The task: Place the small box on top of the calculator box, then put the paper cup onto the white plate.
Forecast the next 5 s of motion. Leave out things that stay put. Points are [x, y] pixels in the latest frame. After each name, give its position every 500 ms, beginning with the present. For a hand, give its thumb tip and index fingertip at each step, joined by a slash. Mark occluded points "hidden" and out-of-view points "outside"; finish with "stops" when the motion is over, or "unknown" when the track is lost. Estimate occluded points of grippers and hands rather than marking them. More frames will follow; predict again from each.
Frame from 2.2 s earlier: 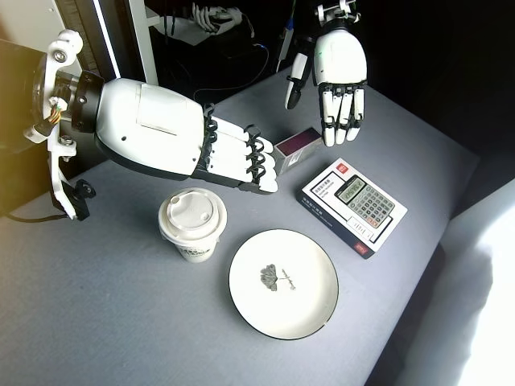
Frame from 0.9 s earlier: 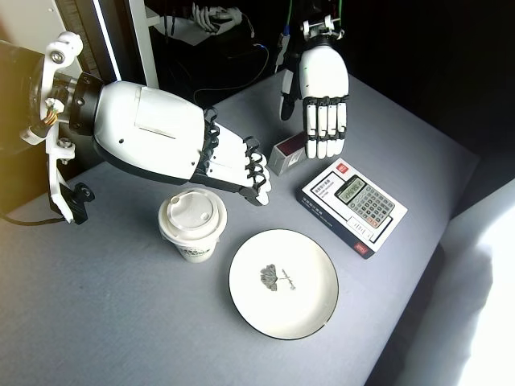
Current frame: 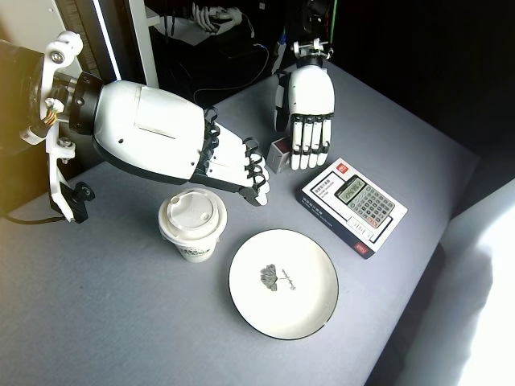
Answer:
small box with dark red side: [294, 149] [292, 143] [294, 141] [301, 142] [314, 149] [331, 164] [342, 178] [349, 184] [350, 187] stops
left robot hand: [200, 149]/[263, 162] [200, 149]/[262, 163] [200, 149]/[261, 163] [200, 149]/[261, 163] [200, 149]/[260, 164] [200, 149]/[260, 164] [200, 149]/[259, 165] [200, 148]/[259, 163] [198, 151]/[257, 166] [196, 155]/[255, 170] [179, 177]/[244, 200]
right robot hand: [279, 129]/[295, 167] [282, 130]/[293, 162] [287, 131]/[295, 159] [295, 132]/[303, 161] [309, 138]/[319, 168] [327, 151]/[338, 184] [336, 166]/[349, 199] [341, 172]/[356, 205] [340, 175]/[356, 210] [326, 177]/[362, 218] [310, 164]/[372, 211]

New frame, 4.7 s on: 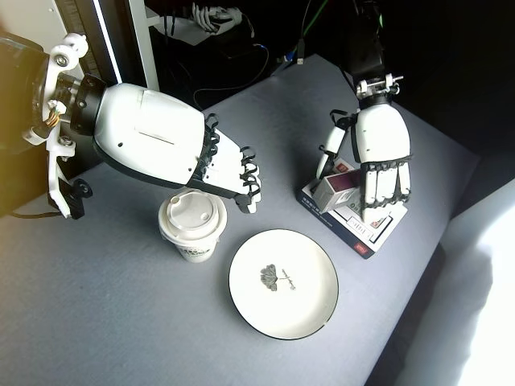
white paper cup with lid: [193, 224] [192, 229] [192, 229] [192, 229] [192, 229] [192, 229] [192, 229] [192, 229] [192, 229] [189, 227] [183, 224]
left robot hand: [196, 155]/[255, 170] [167, 191]/[237, 220] [173, 193]/[253, 219] [176, 194]/[262, 219] [176, 196]/[262, 222] [175, 199]/[258, 225] [173, 201]/[255, 227] [173, 202]/[254, 225] [173, 203]/[253, 226] [172, 210]/[243, 226] [168, 211]/[234, 223]
right robot hand: [319, 178]/[368, 221] [305, 155]/[374, 204] [296, 133]/[362, 179] [275, 107]/[321, 152] [261, 94]/[289, 137] [256, 90]/[276, 132] [250, 89]/[264, 130] [248, 90]/[261, 132] [249, 91]/[265, 133] stops

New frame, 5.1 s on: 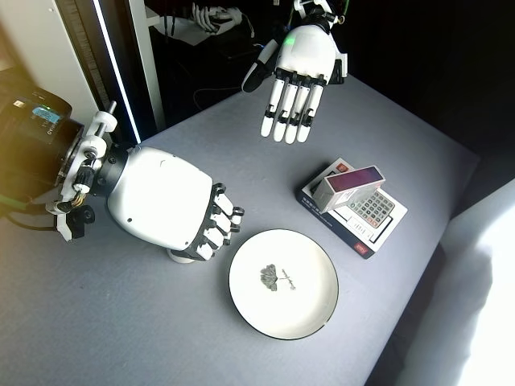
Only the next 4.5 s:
left robot hand: [167, 211]/[233, 223] [211, 225]/[274, 235] [256, 238]/[316, 247] [283, 251]/[343, 258] [285, 249]/[345, 253] [285, 249]/[346, 254] [284, 251]/[355, 262] [280, 235]/[368, 269] [283, 214]/[376, 269] [294, 209]/[390, 249]

